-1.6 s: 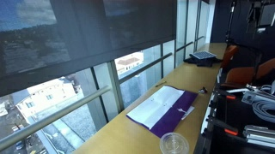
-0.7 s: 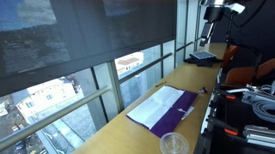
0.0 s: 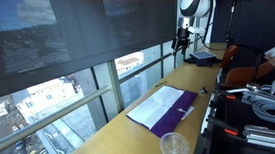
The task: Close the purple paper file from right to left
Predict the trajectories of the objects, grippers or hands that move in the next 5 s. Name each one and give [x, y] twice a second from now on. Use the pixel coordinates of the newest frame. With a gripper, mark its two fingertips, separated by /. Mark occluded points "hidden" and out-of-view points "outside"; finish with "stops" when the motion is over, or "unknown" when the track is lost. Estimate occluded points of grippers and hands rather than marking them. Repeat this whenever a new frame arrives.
purple paper file: [163, 110] [163, 110] [163, 110] [163, 110] [163, 110] [163, 110] [157, 113] [158, 114] [170, 102] [170, 88] [174, 85]
gripper: [183, 54]/[175, 56] [180, 66]/[172, 67] [182, 77]/[175, 76] [185, 88]/[178, 87] [184, 90]/[177, 89] [184, 92]/[177, 91] [178, 92]/[176, 91] [172, 86]/[172, 86] [172, 66]/[172, 66] [172, 54]/[172, 54] [180, 58]/[180, 58]

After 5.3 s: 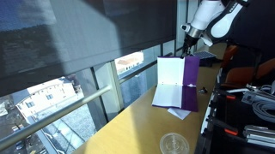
purple paper file: [177, 84] [173, 83] [170, 85] [168, 87] [168, 90] [168, 93] [168, 96] [168, 97] [168, 98] [168, 99] [168, 106]
gripper: [181, 58]/[181, 58] [177, 57]/[177, 57] [173, 60]/[173, 60] [169, 63]/[169, 63] [169, 66]/[169, 66] [170, 70]/[170, 70] [175, 74]/[175, 78] [178, 72]/[178, 82] [180, 73]/[178, 83] [177, 74]/[173, 82] [172, 73]/[165, 77]

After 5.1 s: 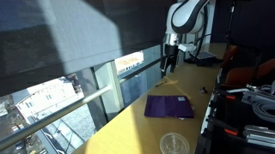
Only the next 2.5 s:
gripper: [172, 72]/[164, 76] [177, 66]/[170, 68] [183, 61]/[176, 66] [196, 48]/[189, 55] [206, 29]/[198, 33] [210, 23]/[202, 24]

